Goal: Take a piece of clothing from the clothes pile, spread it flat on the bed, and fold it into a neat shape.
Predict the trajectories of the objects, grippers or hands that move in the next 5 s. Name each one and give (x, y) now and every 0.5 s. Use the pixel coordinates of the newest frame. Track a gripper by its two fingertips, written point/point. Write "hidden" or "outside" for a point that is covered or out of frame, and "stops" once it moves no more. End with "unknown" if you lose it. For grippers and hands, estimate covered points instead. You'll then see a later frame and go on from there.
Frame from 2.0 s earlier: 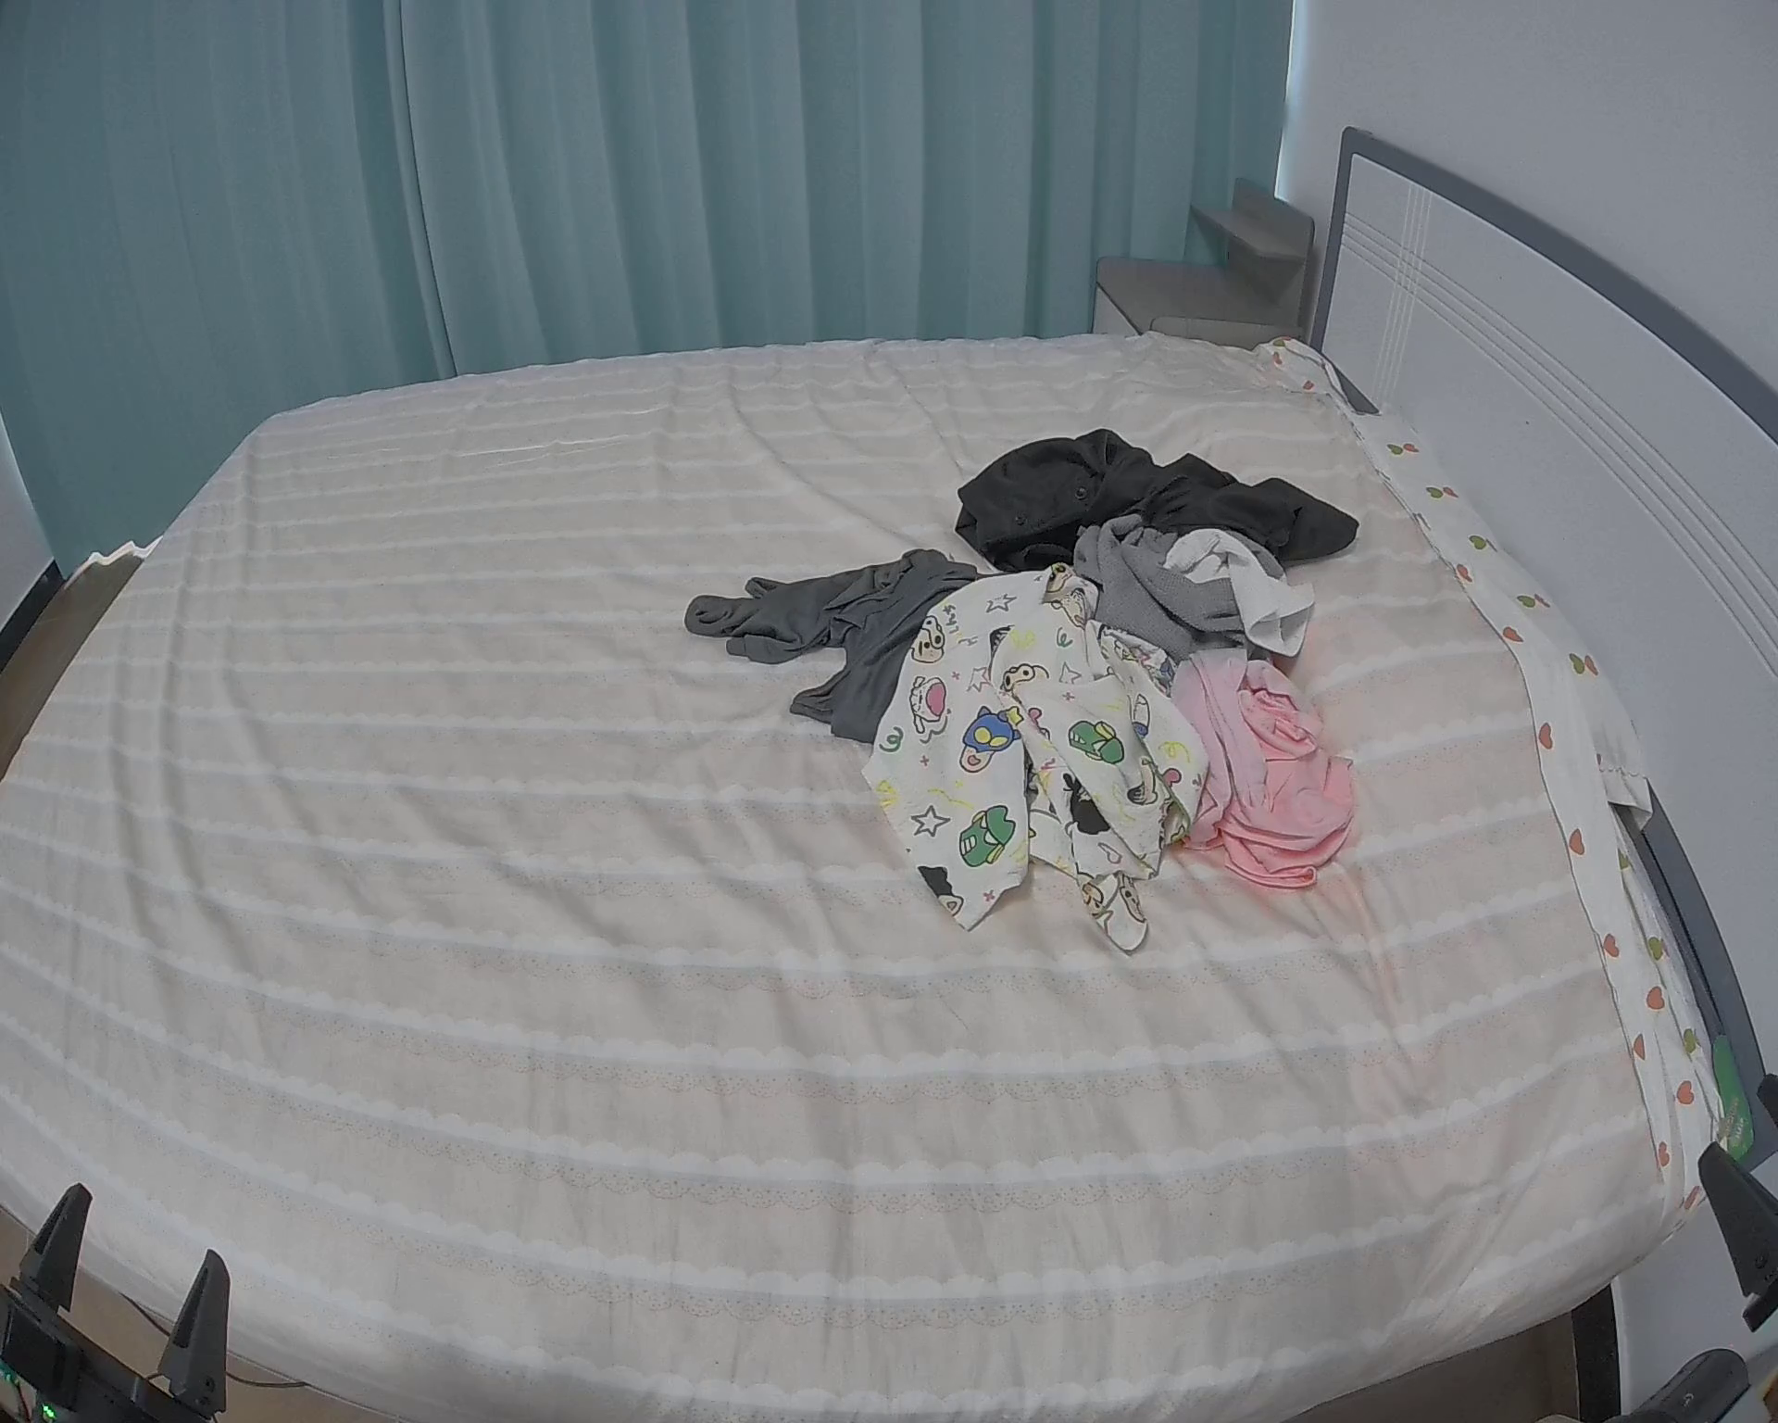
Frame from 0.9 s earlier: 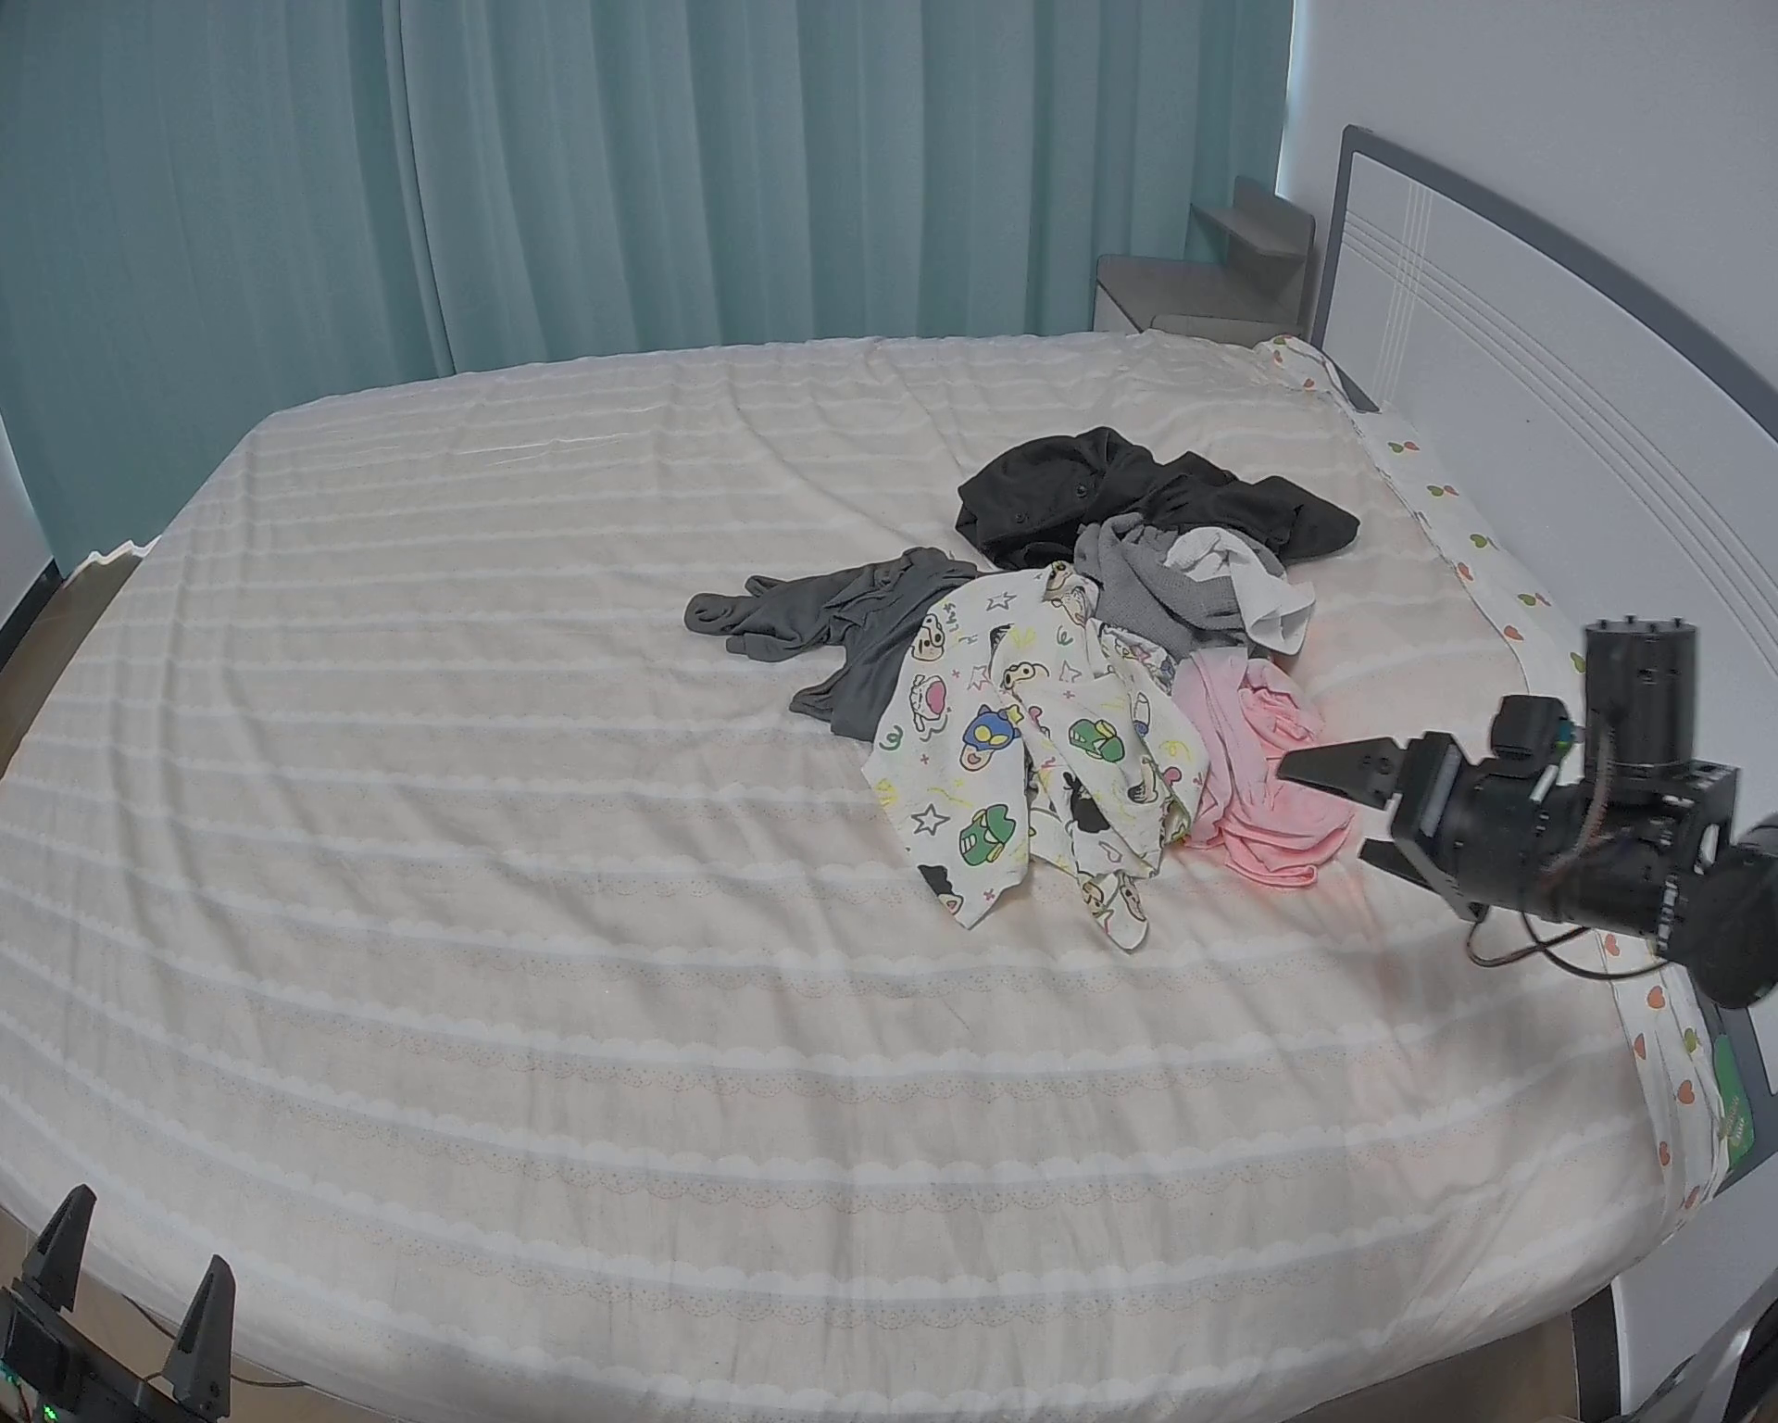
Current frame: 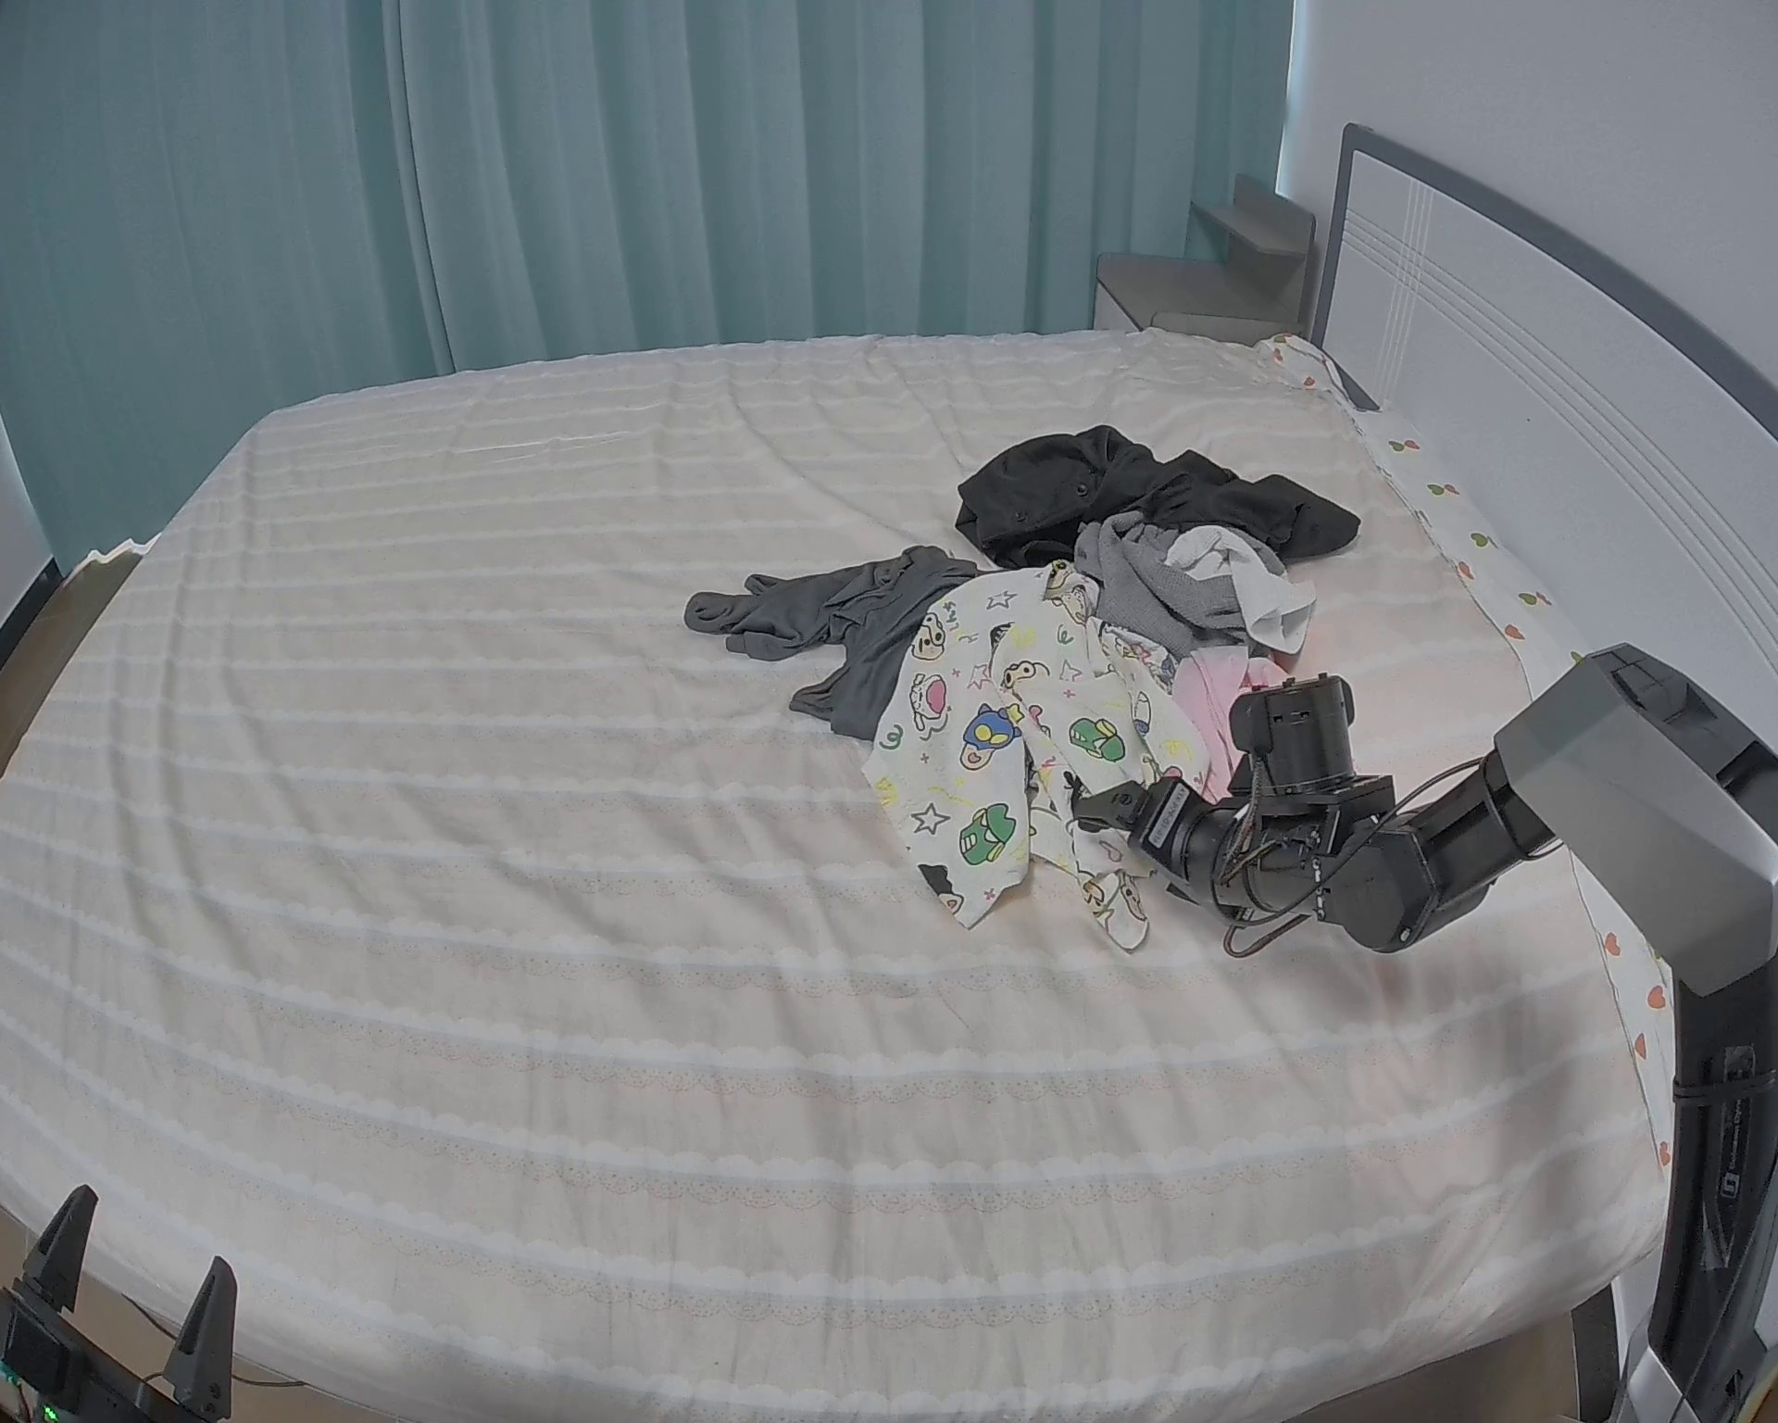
white cartoon-print pajama shirt: (1034, 745) (1034, 745) (1028, 745) (1038, 750) (1047, 756) (1079, 766) (1110, 776) (1144, 671) (1132, 645) (1150, 641) (1147, 645)
robot's left gripper: (89, 1200)/(213, 1269) (89, 1200)/(213, 1268) (89, 1200)/(213, 1268) (89, 1200)/(213, 1268) (89, 1199)/(214, 1270) outside/(74, 1169) (284, 974)/(392, 1128) (696, 1053)/(817, 1190) (822, 1079)/(968, 1167) (755, 1158)/(888, 1242) (769, 1060)/(910, 1123)
robot's right gripper: (1082, 798)/(1169, 869) (1050, 805)/(1140, 871) (1091, 845)/(1097, 849) (1110, 873)/(1115, 876) (1164, 862)/(1169, 866) (1221, 683)/(1224, 689) (1237, 242)/(1237, 256) outside outside outside outside

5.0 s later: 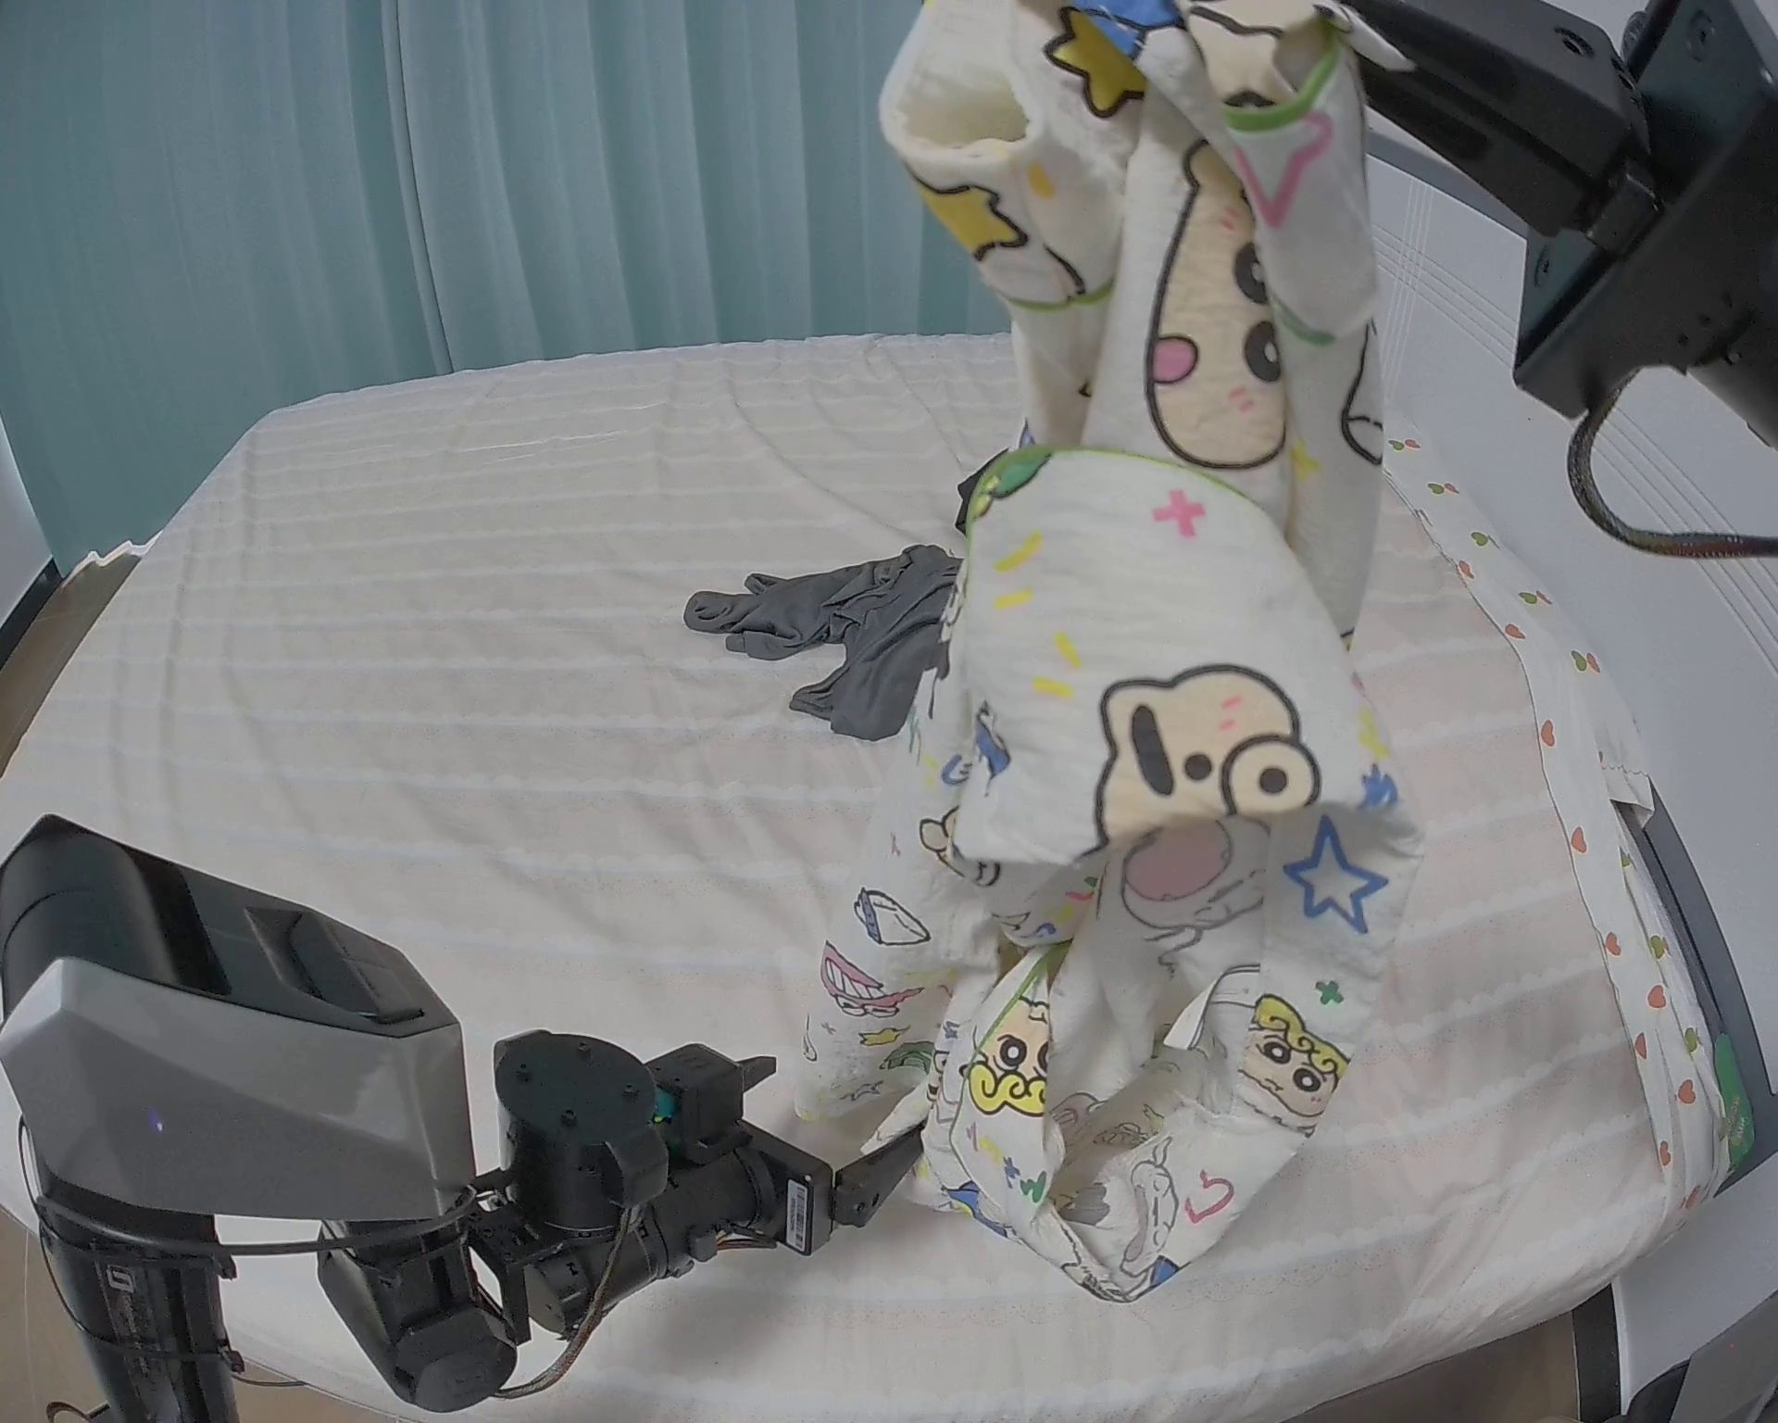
white cartoon-print pajama shirt: (1147, 645) (1147, 641) (1154, 631) (1205, 633) (1237, 647) (1250, 644) (1259, 660) (1277, 726) (1230, 724) (1098, 624) (1046, 610)
robot's left gripper: (769, 1060)/(910, 1123) (799, 1035)/(951, 1081) (748, 990)/(901, 1025) (720, 983)/(871, 1019) (860, 1060)/(1021, 1125) (904, 1043)/(1063, 1104) (967, 1099)/(974, 1101) (851, 1080)/(858, 1082) (703, 874)/(710, 874) (529, 498)/(537, 494) (417, 340)/(424, 335)
robot's right gripper: outside outside outside outside outside outside outside (1460, 70)/(1458, 84) (1512, 164)/(1511, 176) (1531, 92)/(1530, 103) (1550, 24)/(1549, 35)

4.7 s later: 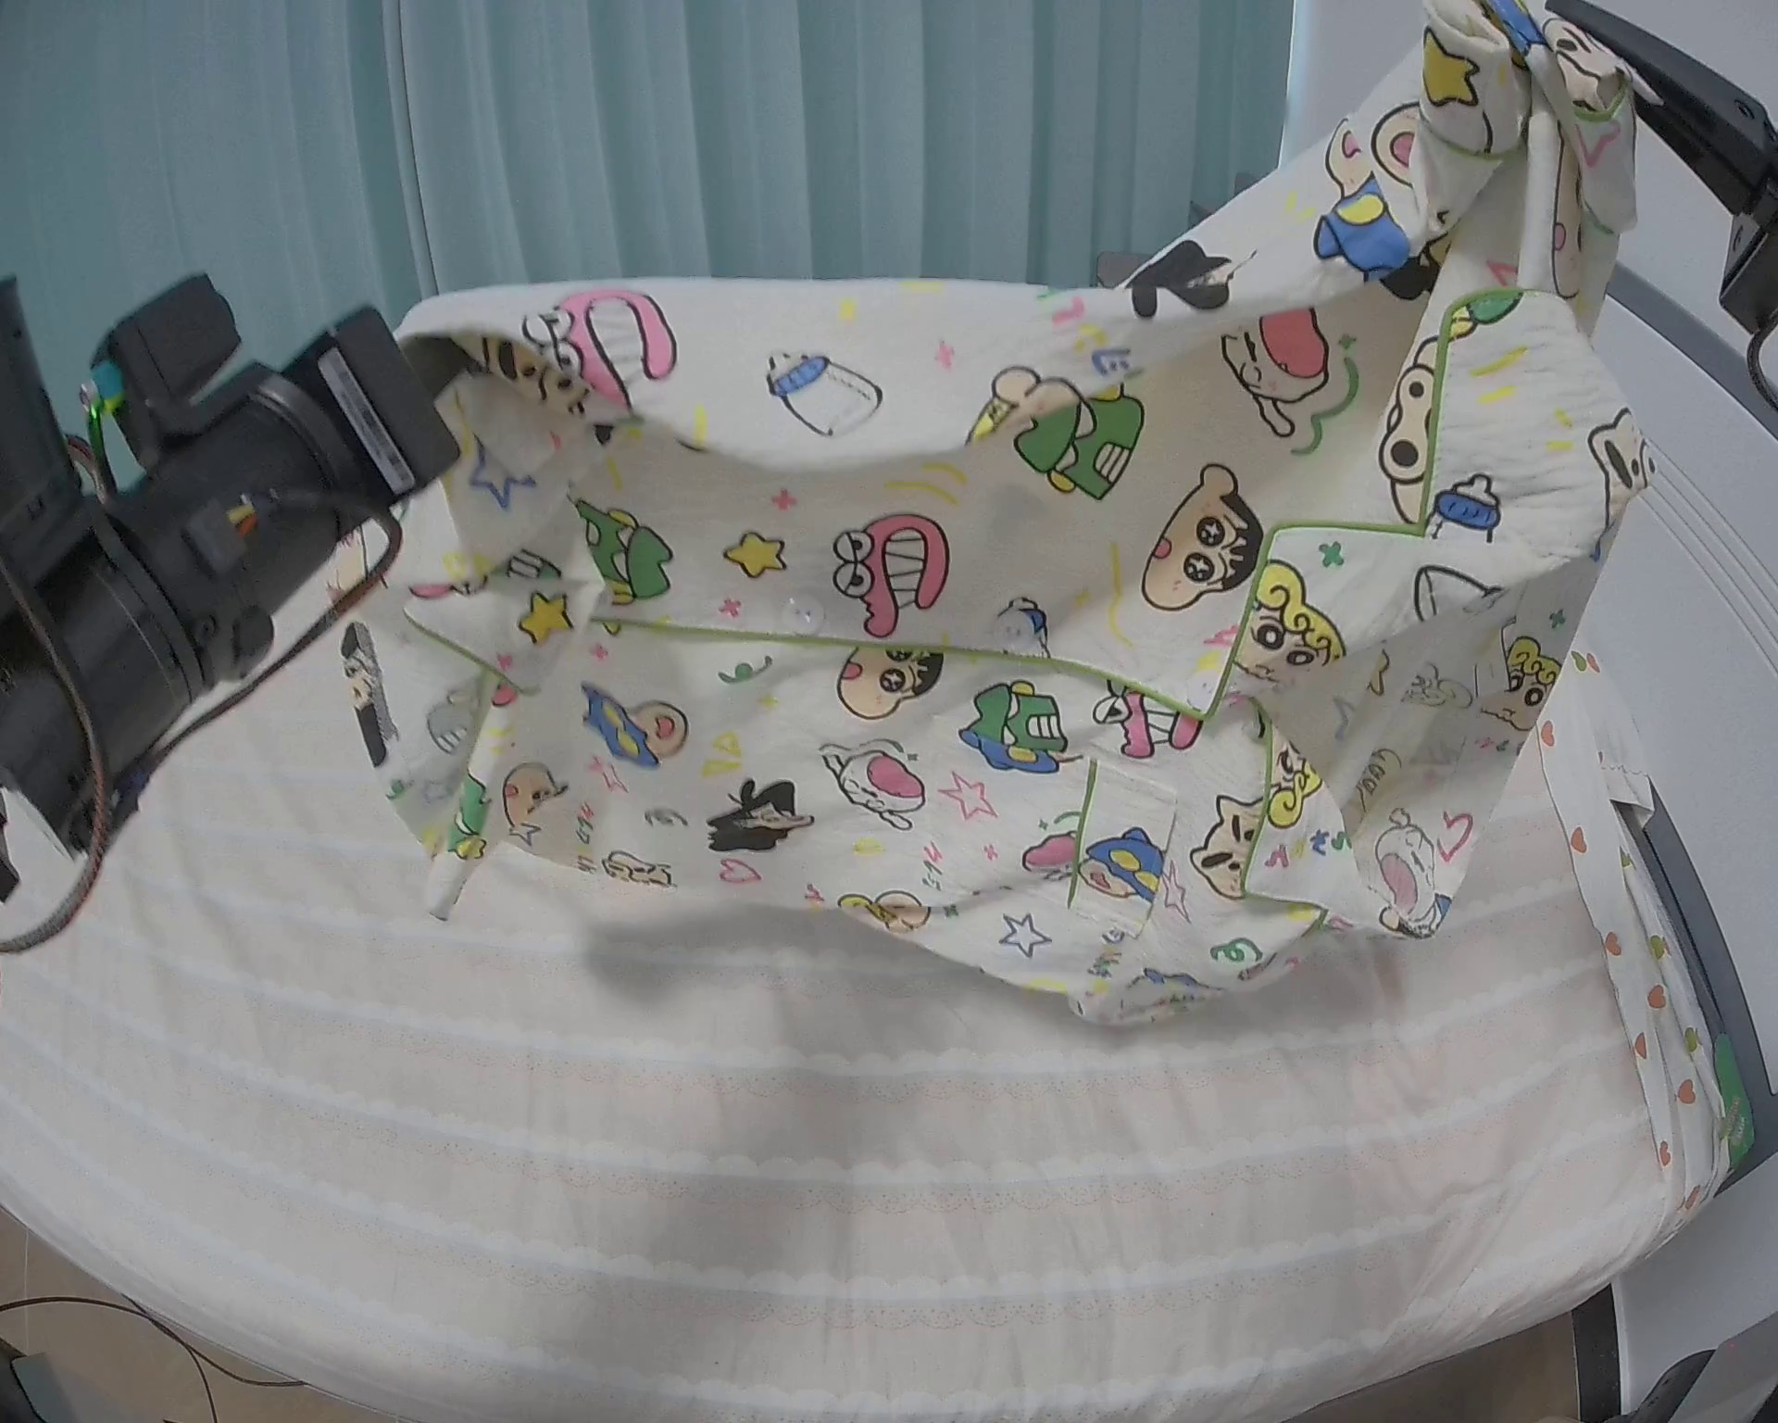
white cartoon-print pajama shirt: (1045, 584) (1046, 628) (1048, 673) (1050, 717) (1026, 708) (1002, 699) (978, 689) (946, 698) (931, 707) (936, 726) (971, 771)
robot's left gripper: (441, 317)/(448, 312) (431, 425)/(438, 420) (456, 510)/(463, 506) (452, 515)/(459, 511) (421, 511)/(427, 507) (377, 507)/(384, 503) (339, 500)/(345, 496) (330, 496)/(336, 492) (334, 514)/(340, 510) (329, 538)/(335, 534) (349, 563)/(356, 559)
robot's right gripper: outside (1537, 112)/(1536, 123) (1540, 154)/(1538, 165) (1542, 179)/(1540, 190) (1535, 174)/(1534, 185) (1498, 166)/(1496, 177) (1455, 172)/(1453, 185) (1399, 198)/(1398, 210) (1374, 219)/(1373, 232) (1386, 255)/(1384, 268) (1415, 358)/(1411, 370)

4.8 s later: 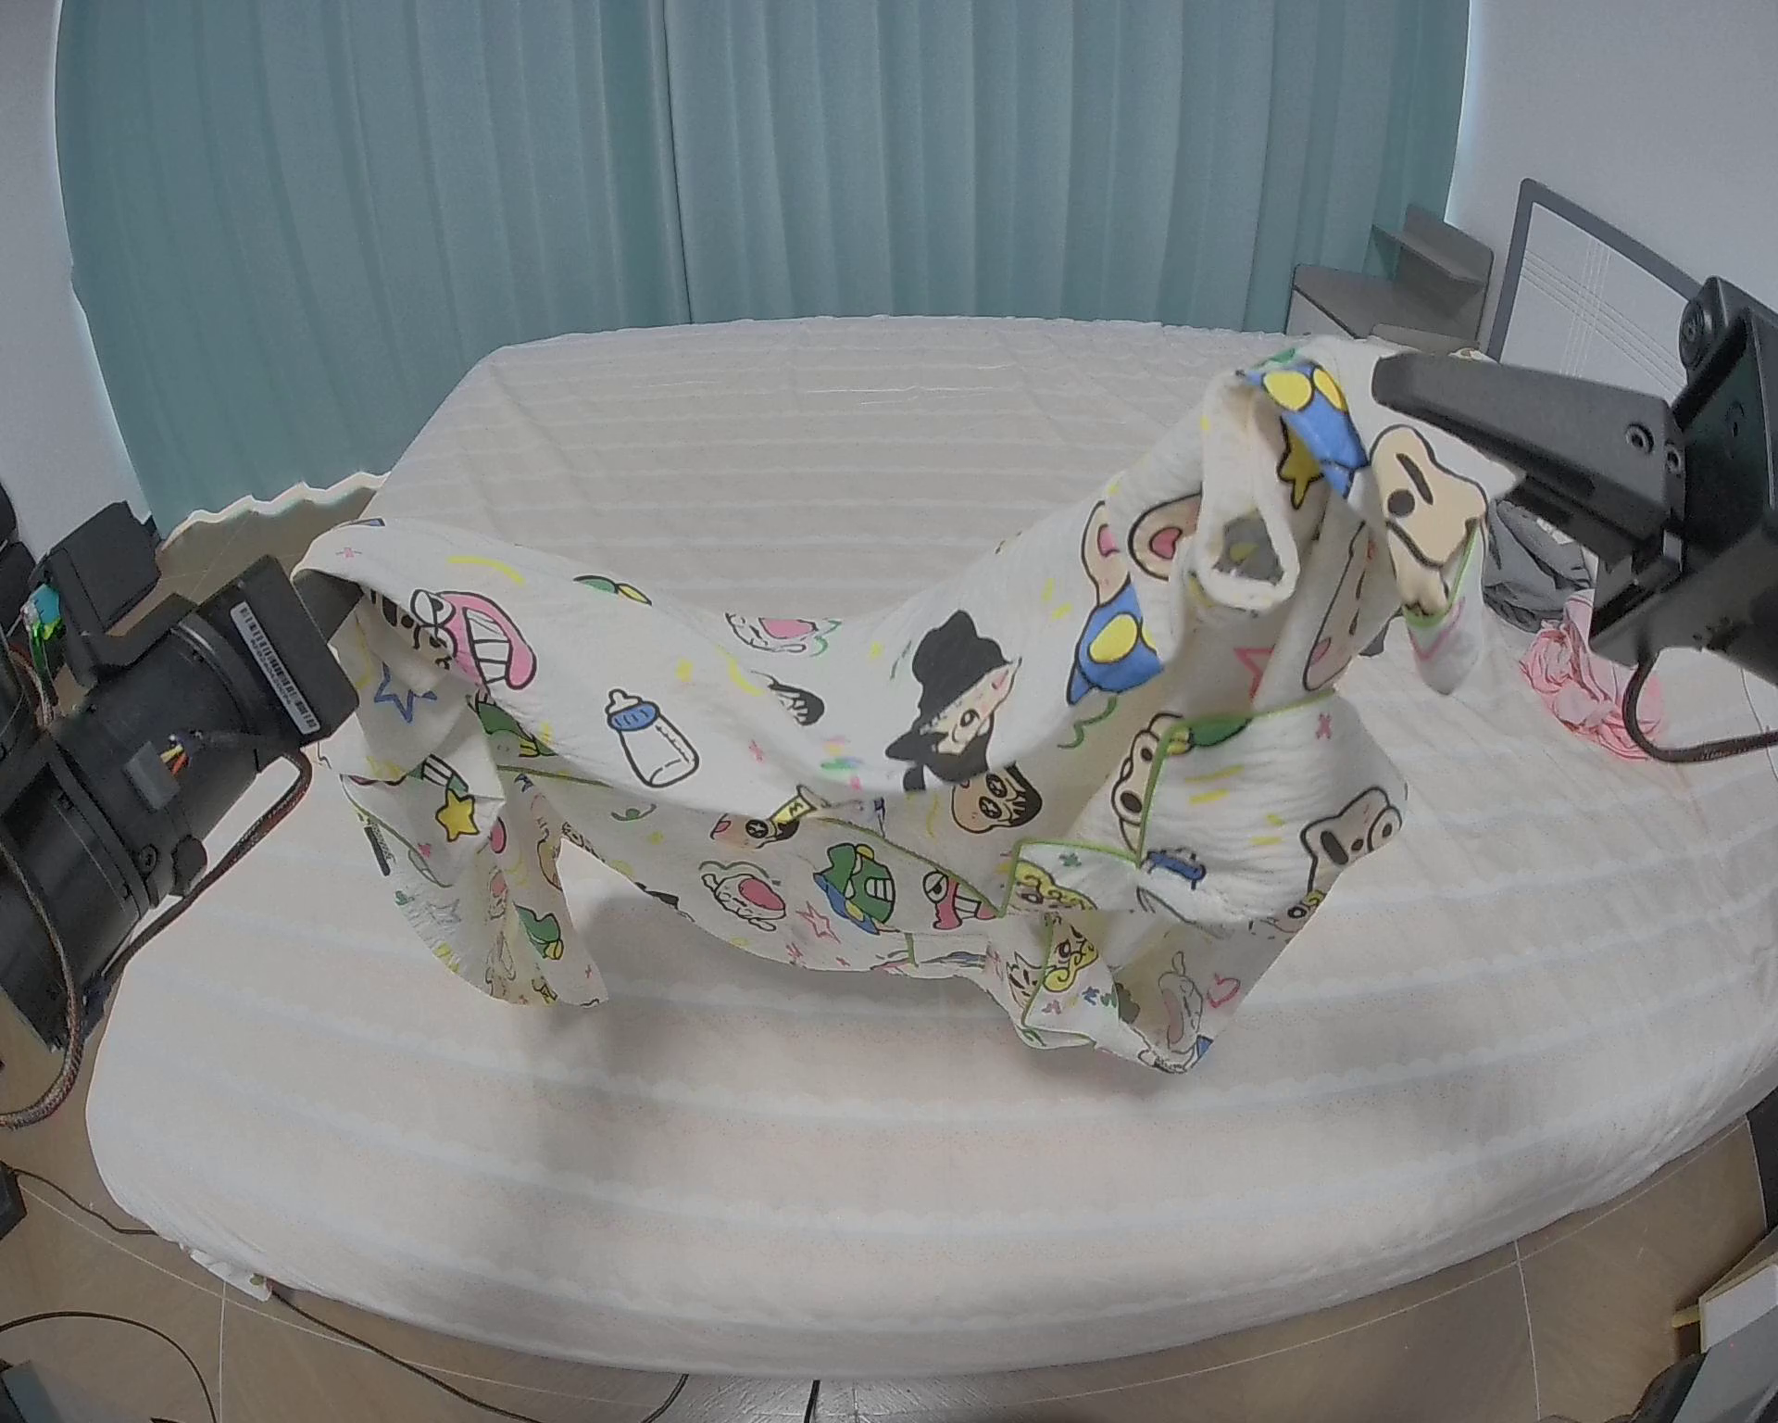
white cartoon-print pajama shirt: (944, 739) (1010, 818) (1076, 896) (1098, 1001) (1034, 974) (963, 975) (919, 974) (899, 975) (883, 978) (872, 967) (872, 967)
robot's left gripper: (343, 550)/(349, 547) (343, 561)/(349, 557) (324, 633)/(329, 629) (319, 809)/(322, 807) (435, 786)/(441, 784) (557, 706)/(563, 703) (613, 670)/(619, 667) (639, 707)/(645, 704) (545, 709)/(645, 648) (448, 691)/(542, 628) (442, 796)/(530, 723)
robot's right gripper: (1392, 336)/(1390, 348) (1556, 304)/(1547, 317) (1765, 365)/(1750, 375) outside (1489, 474)/(1483, 484) (1258, 468)/(1260, 475) (1139, 500)/(1143, 505) (1111, 539)/(1115, 542) (1077, 548)/(1156, 618) (1144, 602)/(1220, 679) (1184, 768)/(1255, 834)

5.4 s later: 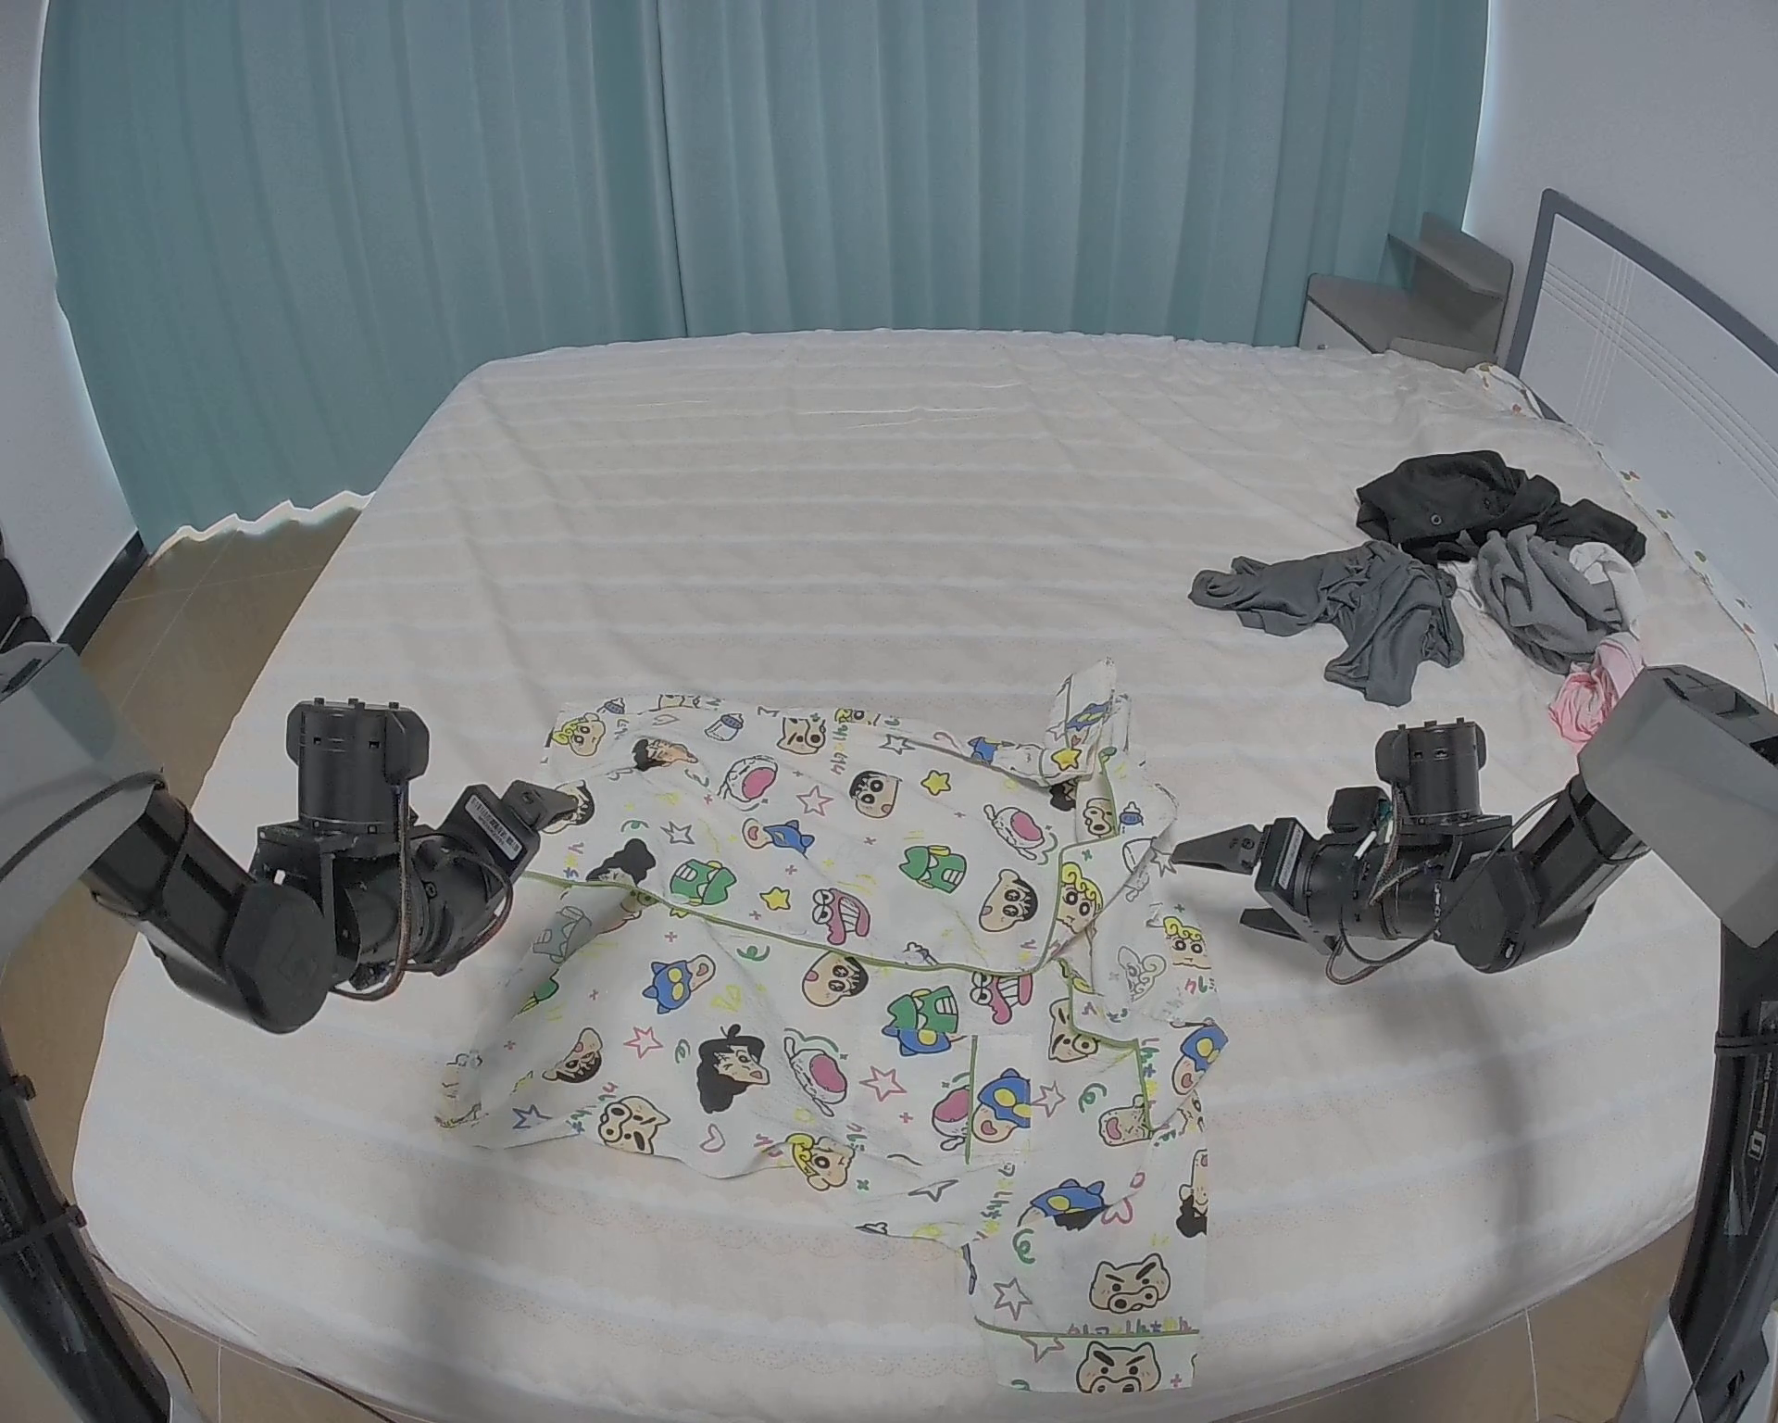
white cartoon-print pajama shirt: (872, 967) (872, 967) (872, 967) (885, 964) (921, 951) (956, 942) stops
robot's left gripper: (487, 906)/(561, 802) (515, 930)/(570, 808) (506, 932)/(556, 804) (489, 922)/(536, 794) (479, 929)/(529, 806) (484, 946)/(539, 828) (512, 1009)/(577, 904) (514, 1046)/(588, 958) (534, 1022)/(588, 956) (526, 943)/(529, 939) (498, 908)/(502, 905)
robot's right gripper: (1174, 842)/(1240, 901) (1132, 869)/(1201, 922) (1169, 900)/(1173, 905) (1238, 890)/(1241, 892) (1338, 856)/(1340, 859) (1389, 835)/(1392, 838) (1384, 822)/(1430, 896) (1381, 837)/(1421, 906) stops

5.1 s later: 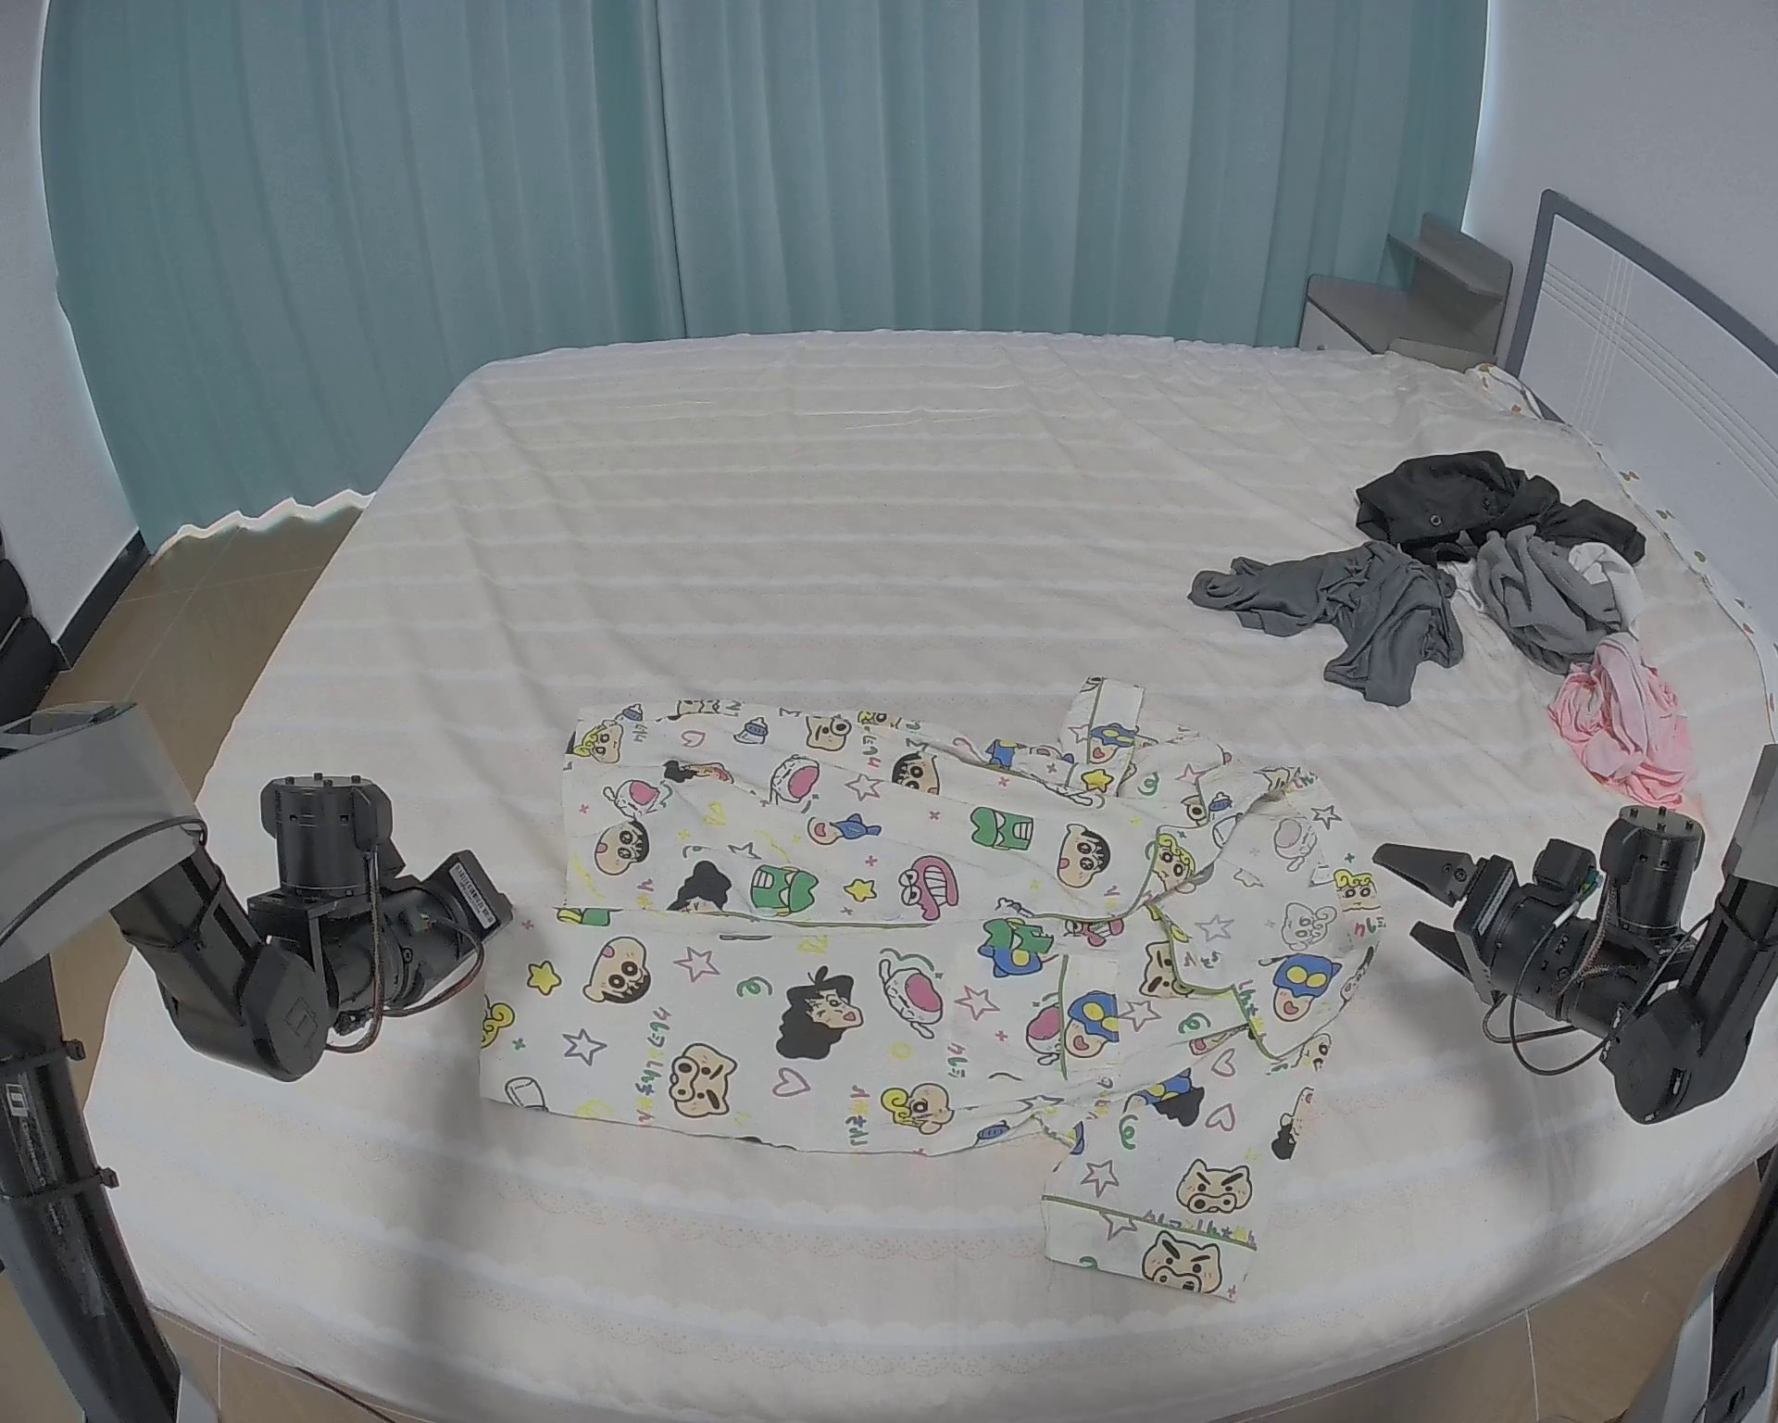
robot's left gripper: (493, 900)/(497, 897) (458, 909)/(534, 847) (421, 1028)/(502, 953) (465, 1114)/(545, 1032) (504, 1094)/(573, 1016) (530, 1080)/(533, 1076) (501, 1118)/(504, 1115) (484, 1144)/(488, 1140) (490, 1118)/(493, 1114) (492, 1101)/(496, 1097) (492, 1094)/(496, 1089)
robot's right gripper: (1382, 842)/(1418, 914) (1382, 845)/(1418, 916) (1383, 847)/(1419, 919) (1380, 856)/(1416, 926) (1377, 862)/(1413, 932) (1331, 898)/(1370, 963) (1299, 927)/(1340, 986) (1241, 1081)/(1300, 1103) (1217, 1182)/(1286, 1193) (1205, 1185)/(1277, 1194) (1194, 1210)/(1212, 1211)

